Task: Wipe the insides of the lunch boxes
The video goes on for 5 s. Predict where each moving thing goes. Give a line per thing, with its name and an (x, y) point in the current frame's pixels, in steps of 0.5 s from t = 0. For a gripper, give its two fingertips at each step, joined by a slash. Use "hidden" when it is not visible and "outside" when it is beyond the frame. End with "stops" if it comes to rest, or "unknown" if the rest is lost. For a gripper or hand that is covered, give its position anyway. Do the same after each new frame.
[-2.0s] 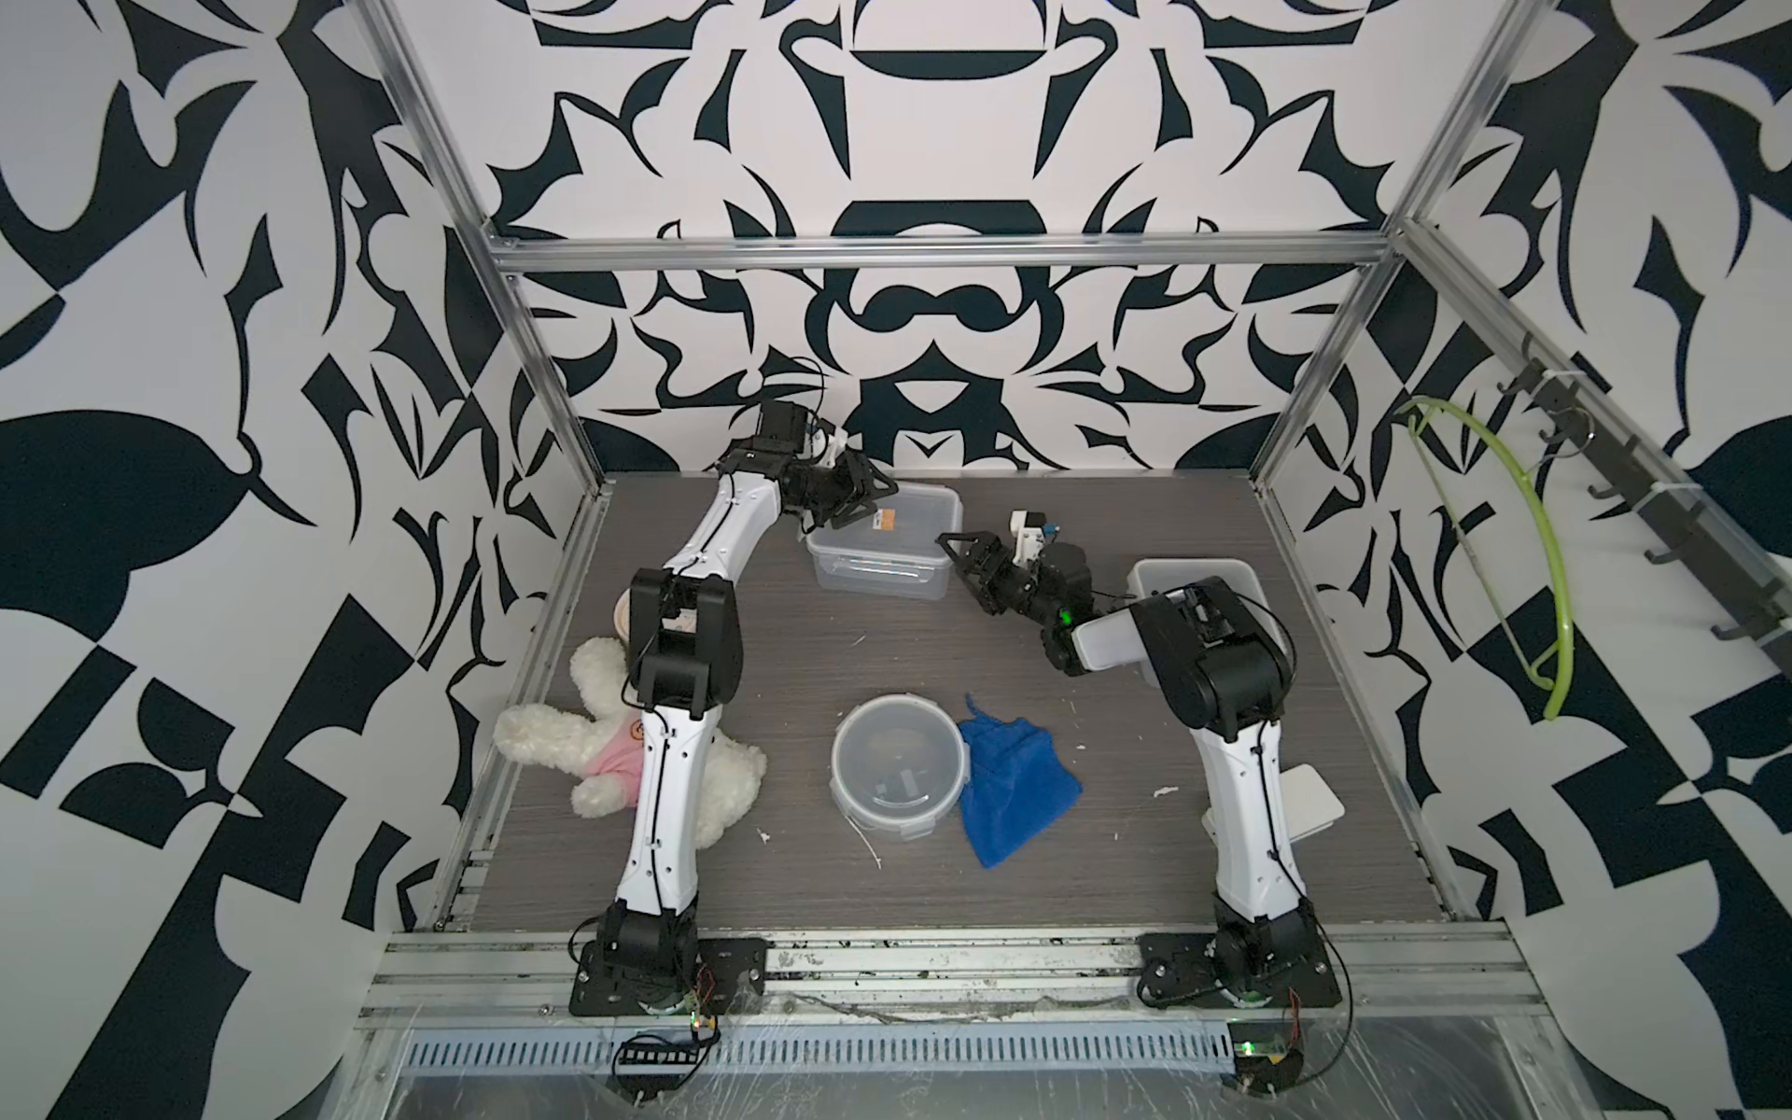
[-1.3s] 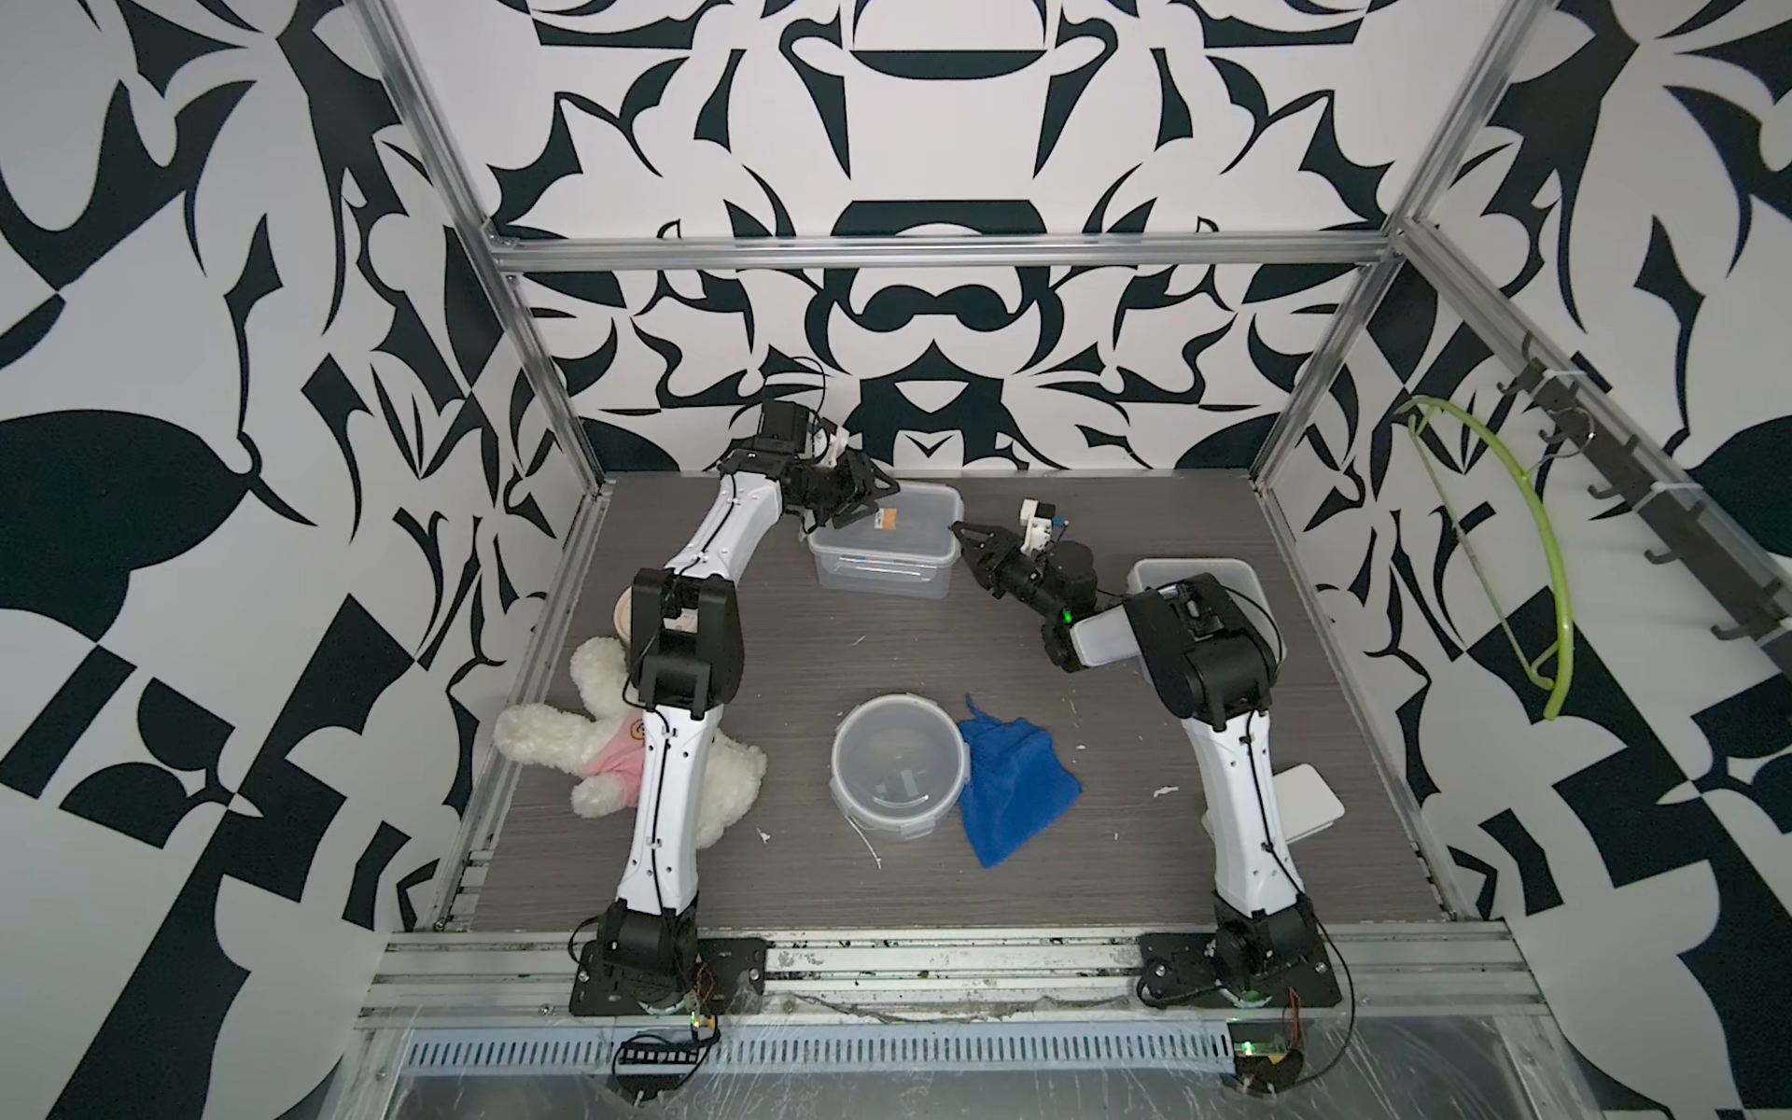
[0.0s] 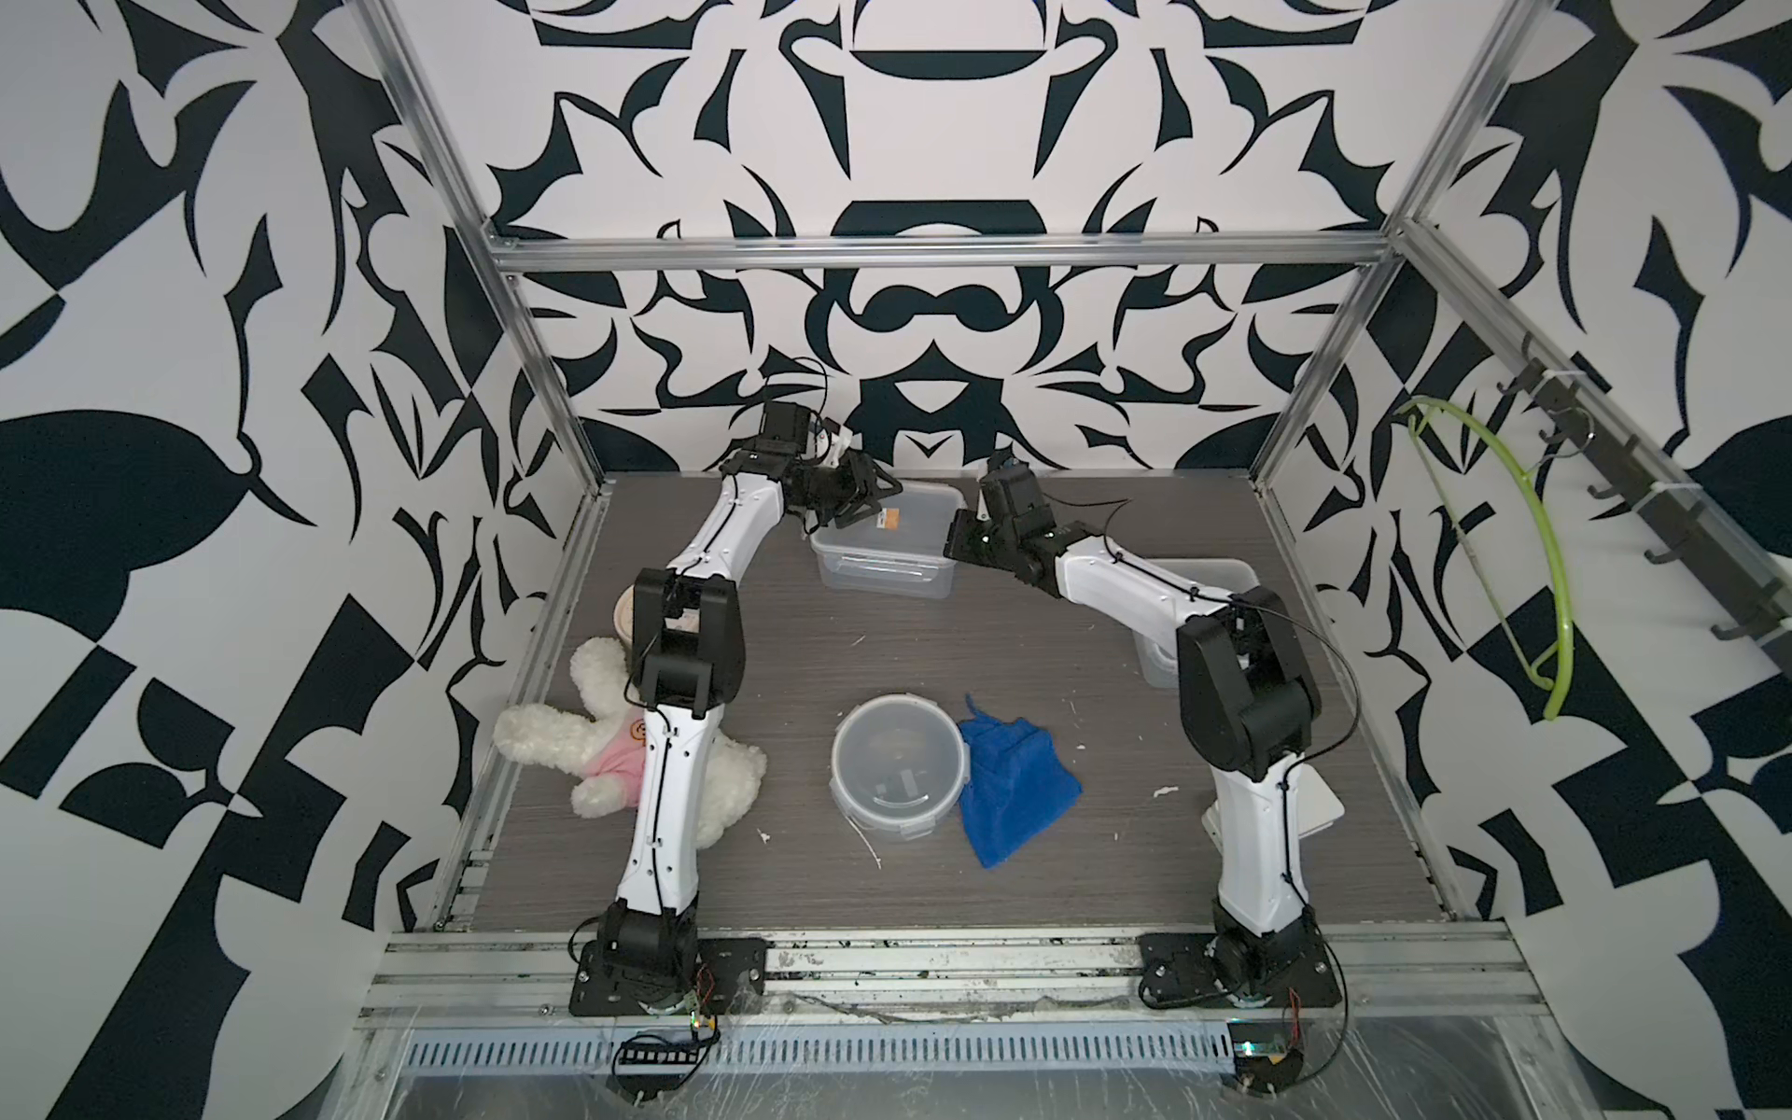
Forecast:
clear rectangular lunch box: (885, 540) (886, 540) (887, 540) (888, 540) (880, 542) (870, 545) (859, 548) (846, 554) (840, 560) (834, 557) (826, 551)
clear rectangular lid with orange sticker: (885, 521) (886, 521) (887, 521) (888, 521) (880, 521) (868, 525) (856, 529) (846, 535) (837, 540) (832, 538) (824, 532)
robot's left gripper: (882, 516)/(902, 497) (882, 510)/(903, 492) (917, 527)/(941, 506) (929, 530)/(951, 508) (930, 529)/(949, 508) (928, 529)/(946, 509) (915, 532)/(934, 512) (902, 537)/(919, 517) (901, 539)/(915, 520) (894, 531)/(912, 508) (857, 512)/(879, 485)
robot's right gripper: (952, 535)/(954, 535) (971, 523)/(993, 544) (962, 507)/(967, 527) (959, 511)/(958, 529) (950, 523)/(949, 525) (939, 520)/(937, 546) (930, 515)/(929, 540) (914, 516)/(912, 532) (909, 528)/(909, 529) (908, 555)/(909, 556) (900, 559)/(903, 574)

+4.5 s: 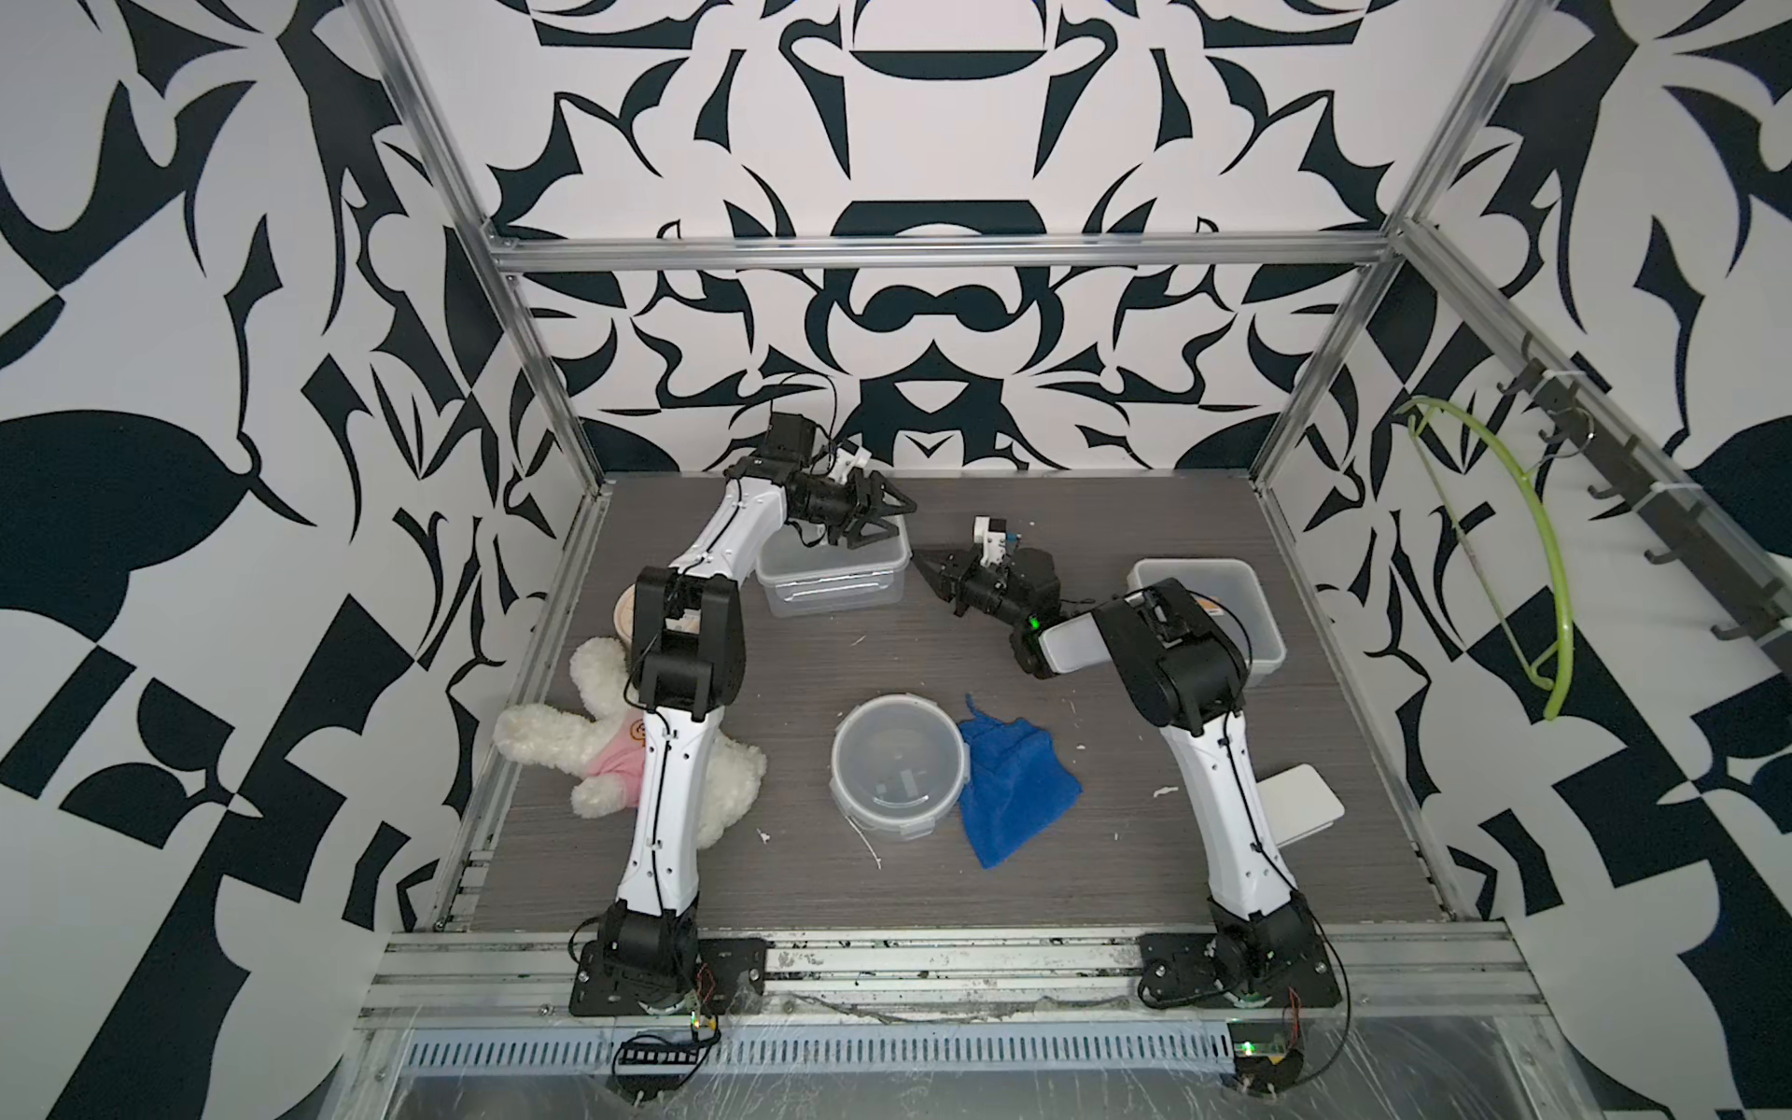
clear rectangular lunch box: (834, 557) (826, 551) (823, 549) (823, 549) (822, 547) (820, 546) (816, 545) (809, 544) stops
clear rectangular lid with orange sticker: (832, 538) (824, 532) (820, 529) (820, 529) (819, 528) (818, 526) (813, 526) (806, 525) stops
robot's left gripper: (894, 531)/(912, 508) (857, 513)/(879, 485) (793, 495)/(814, 466) (807, 521)/(826, 494) (810, 522)/(827, 498) (812, 521)/(828, 497) (813, 521)/(829, 498) (828, 518)/(843, 496) (836, 518)/(850, 497) (825, 512)/(844, 488) (768, 526)/(792, 501)
robot's right gripper: (908, 555)/(909, 556) (900, 559)/(903, 574) (911, 505)/(922, 524) (883, 530)/(894, 547) (895, 536)/(895, 537) (902, 529)/(906, 553) (887, 517)/(889, 529) (886, 515)/(886, 524) (874, 534)/(876, 547) (873, 541)/(885, 562) (874, 499)/(883, 517)

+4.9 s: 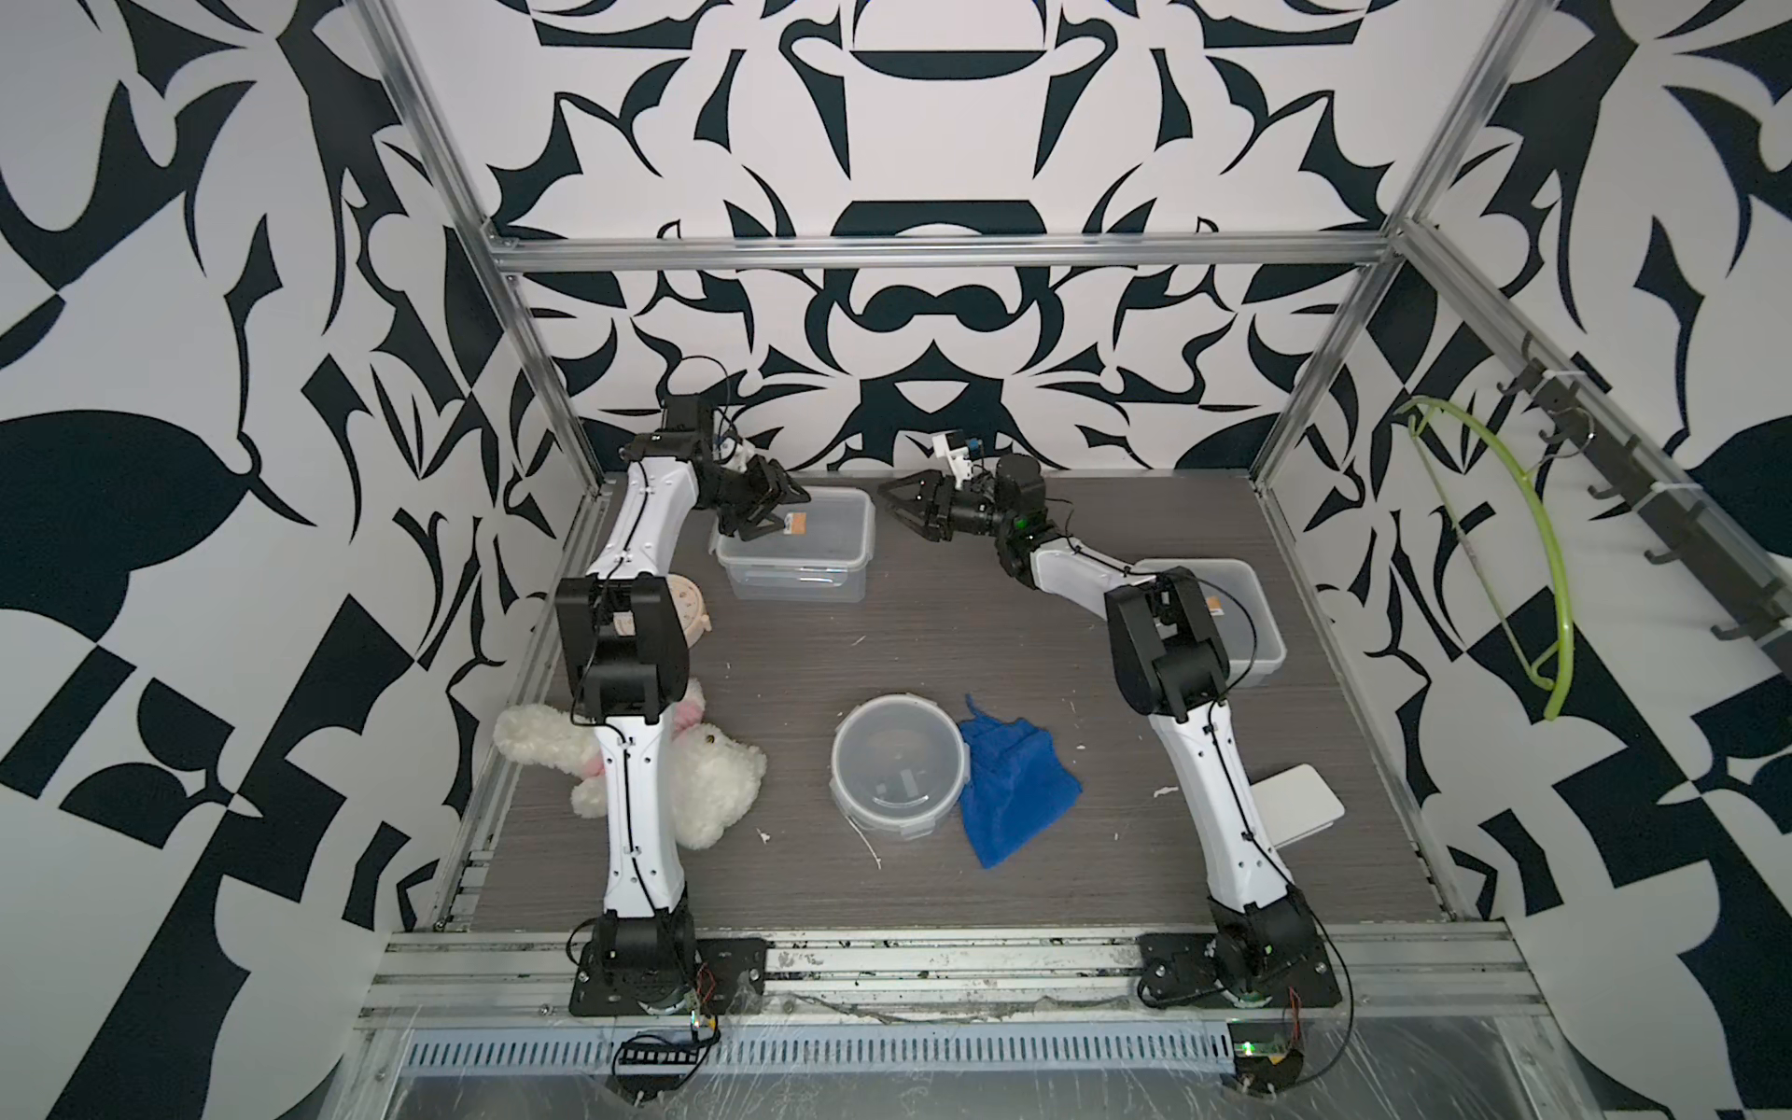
clear rectangular lunch box: (795, 546) (795, 546) (793, 544) (779, 543) (760, 545) (757, 548) (770, 558) (814, 563) (884, 566) (915, 566) (916, 562)
clear rectangular lid with orange sticker: (792, 526) (792, 526) (790, 524) (776, 524) (757, 526) (754, 528) (768, 536) (813, 542) (884, 546) (915, 546) (914, 540)
robot's left gripper: (782, 522)/(806, 497) (762, 525)/(786, 501) (772, 519)/(793, 496) (774, 514)/(795, 493) (775, 512)/(794, 491) (781, 506)/(800, 485) (712, 459)/(733, 429) (686, 521)/(712, 491) (806, 541)/(834, 510) (815, 518)/(842, 486) (852, 508)/(877, 478)
robot's right gripper: (876, 492)/(883, 509) (867, 524)/(877, 543) (859, 515)/(862, 534) (851, 520)/(852, 530) (827, 536)/(828, 542) (827, 546)/(827, 547) (887, 506)/(887, 508) (905, 560)/(906, 561) (946, 544)/(949, 545) (958, 601)/(984, 610) (939, 585)/(956, 597)

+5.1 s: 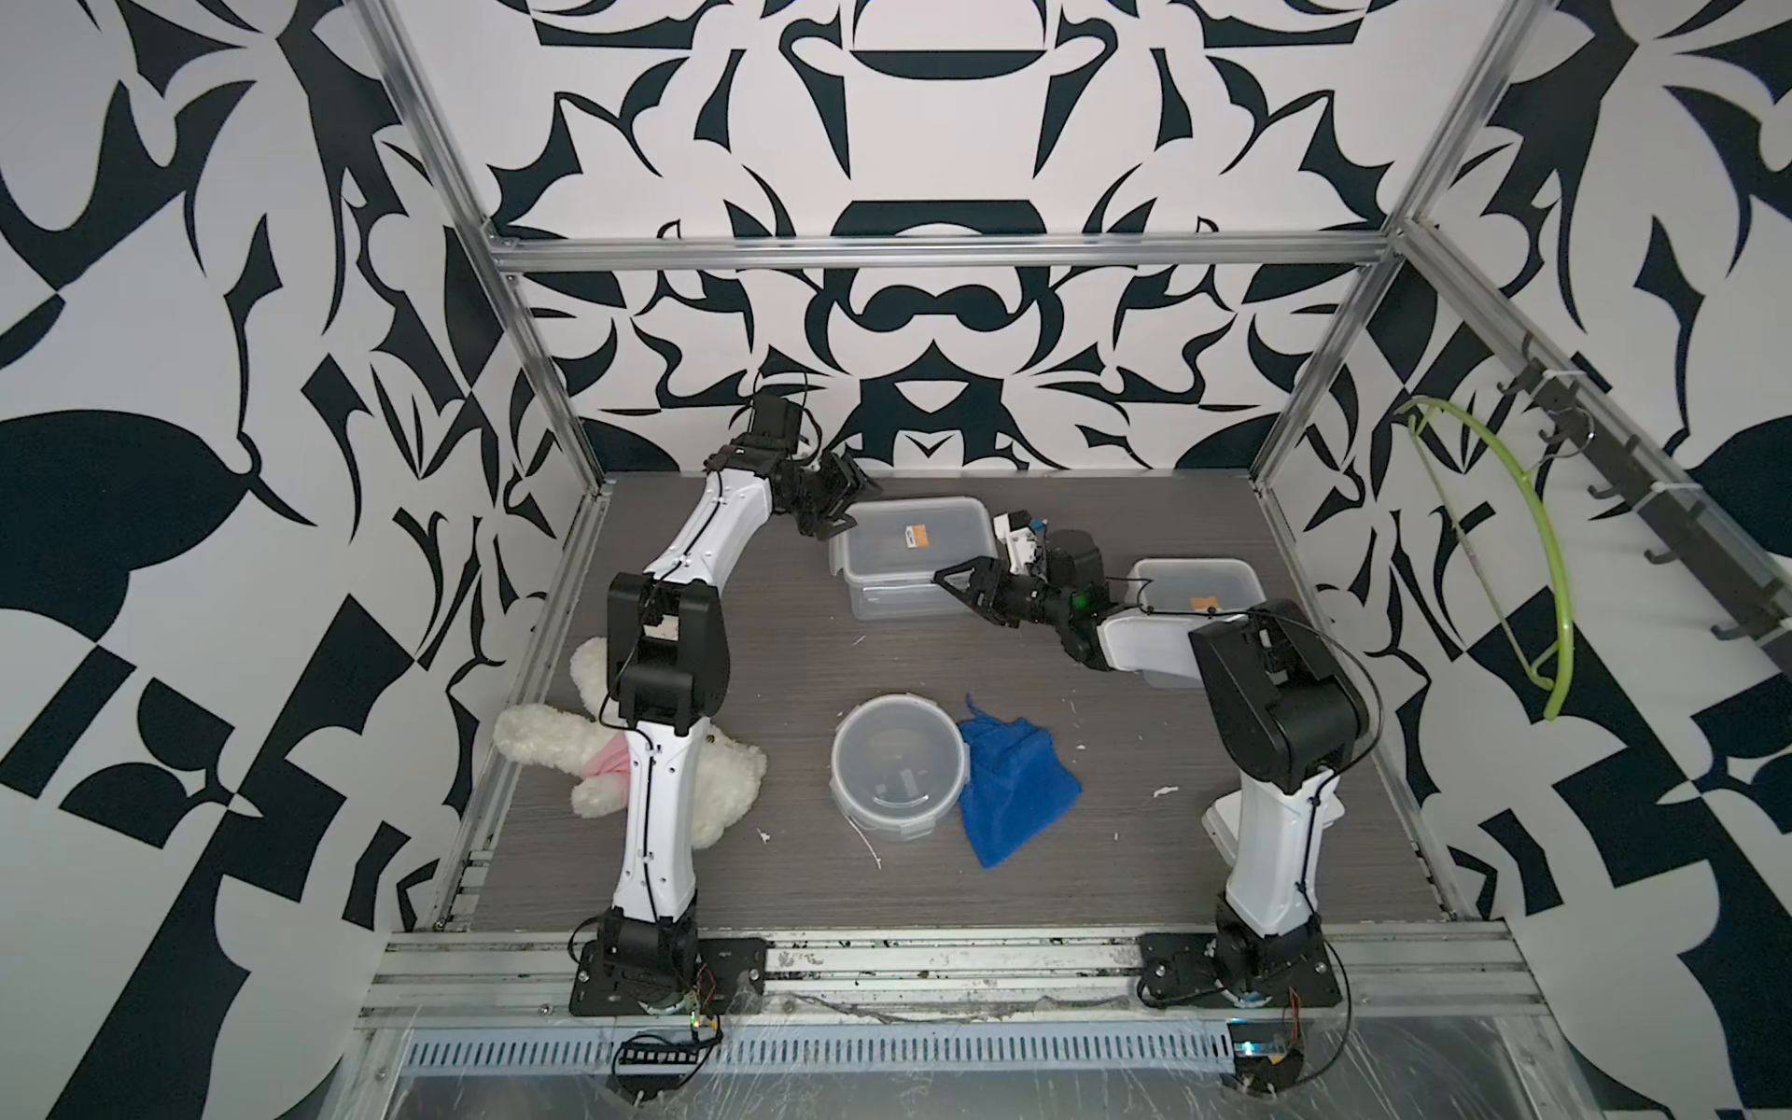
clear rectangular lid with orange sticker: (913, 538) (910, 529) (916, 530) (921, 543) (919, 543) (921, 541) (924, 537) (929, 525) (938, 488) (965, 465) (834, 400)
robot's left gripper: (855, 518)/(880, 488) (865, 526)/(890, 498) (859, 536)/(886, 508) (812, 556)/(839, 521) (839, 570)/(853, 532) (850, 573)/(860, 536) (848, 559)/(853, 543) (850, 530)/(852, 524) (874, 454)/(877, 448) (959, 396)/(961, 390) (863, 339)/(865, 334)
robot's right gripper: (936, 577)/(952, 589) (942, 572)/(943, 574) (945, 577)/(946, 579) (958, 589)/(960, 591) (955, 589)/(956, 591) (957, 587)/(959, 589) (963, 584)/(965, 587) (962, 593)/(973, 609) (971, 624)/(995, 648) (981, 644)/(1009, 663) (980, 655)/(1007, 673)

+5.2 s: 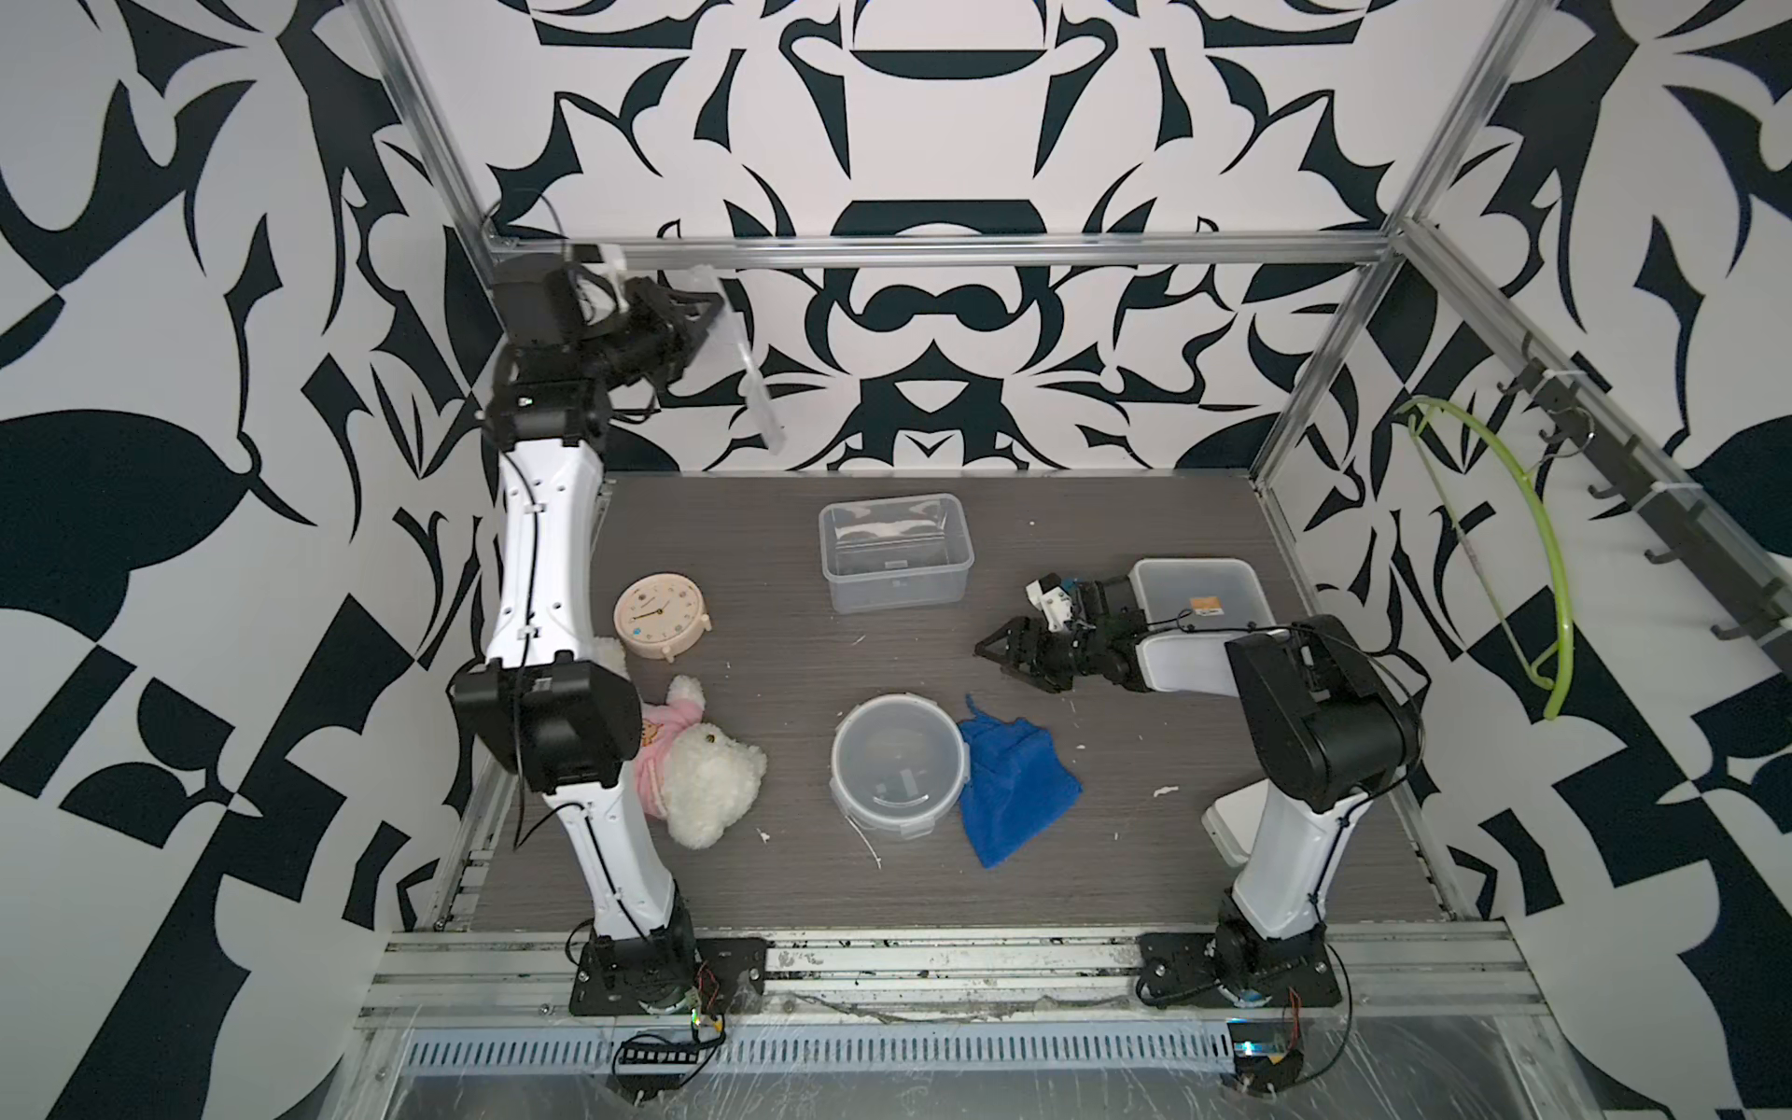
clear rectangular lunch box: (896, 554) (896, 554) (896, 554) (896, 554) (896, 554) (896, 554) (896, 554) (896, 554) (909, 554) (922, 561) (933, 571)
clear rectangular lid with orange sticker: (748, 364) (714, 445) (687, 522) (719, 560) stops
blue cloth: (1014, 781) (1014, 781) (1014, 781) (1014, 781) (1014, 781) (1011, 788) (1006, 773) (1003, 641) (918, 574) (906, 550) (956, 549)
round peach clock: (658, 616) (658, 616) (658, 616) (626, 635) stops
robot's left gripper: (727, 309)/(729, 302) (661, 417)/(664, 412) (674, 459)/(681, 453) (749, 527)/(771, 510) (787, 515)/(813, 491) (793, 515)/(817, 486) (810, 547)/(836, 515) (822, 548)/(848, 519) (832, 563)/(853, 547) (856, 565)/(860, 563) (868, 572)/(873, 570)
robot's right gripper: (978, 652)/(1003, 669) (977, 650)/(1002, 667) (975, 645)/(1000, 663) (976, 645)/(1002, 663) (983, 686)/(1030, 690) (976, 782)/(1033, 756) (996, 774)/(1024, 764) (1032, 670)/(1035, 669) (892, 510)/(895, 510) (879, 559)/(882, 559) (997, 517)/(1000, 517)

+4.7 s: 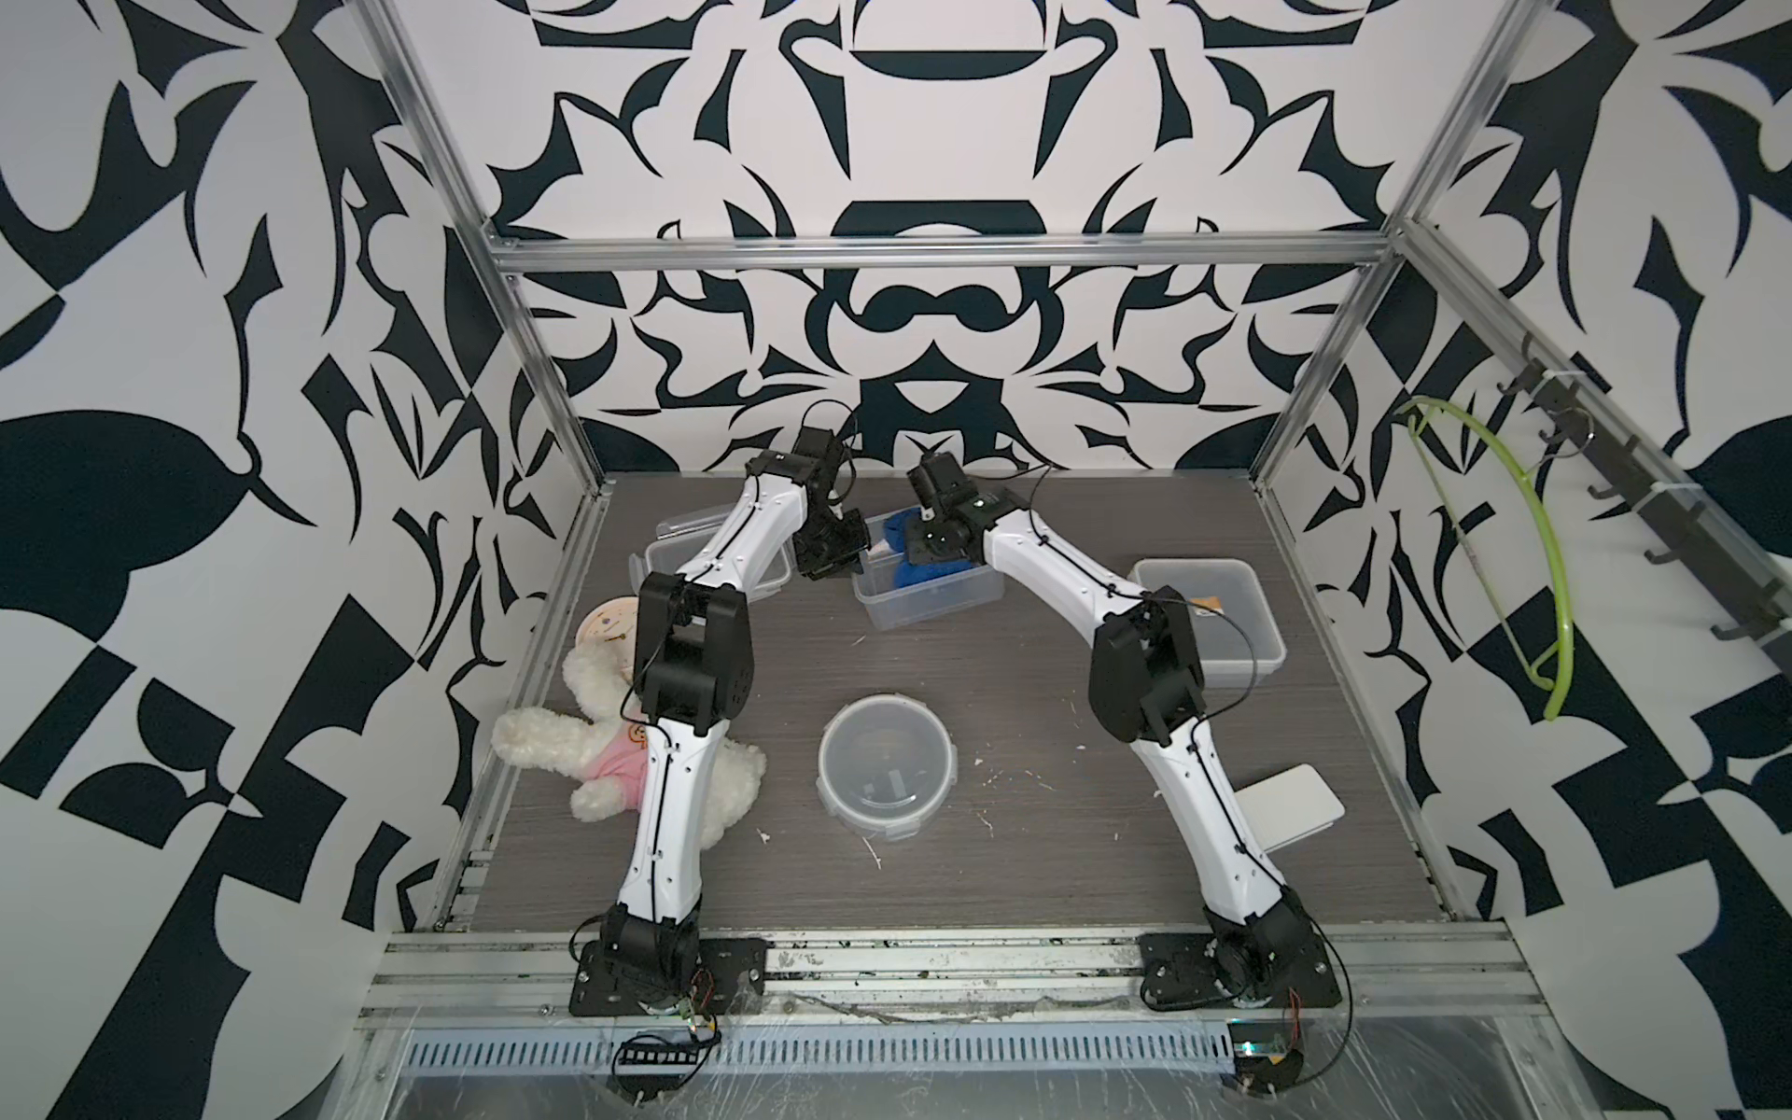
clear rectangular lunch box: (927, 566) (938, 574) (936, 576) (941, 582) stops
blue cloth: (924, 549) (977, 549) (924, 563) (917, 562) (971, 548) (929, 576) (964, 524) (959, 473) (923, 504) (998, 560) (984, 552)
robot's left gripper: (854, 572)/(859, 570) (866, 577)/(871, 575) (848, 571)/(853, 569) (863, 581)/(868, 580) (870, 577)/(875, 576) (893, 585)/(898, 584) (894, 587)/(899, 586) (880, 586)/(885, 585) stops
robot's right gripper: (927, 539)/(930, 539) (984, 543)/(987, 543) (855, 563)/(858, 563) (933, 587)/(936, 586) (971, 534)/(974, 534) (900, 585)/(903, 585) (1022, 611)/(1025, 609) (973, 450)/(976, 450) (904, 527)/(906, 527) (1065, 539)/(1068, 539) (1018, 566)/(1021, 565)

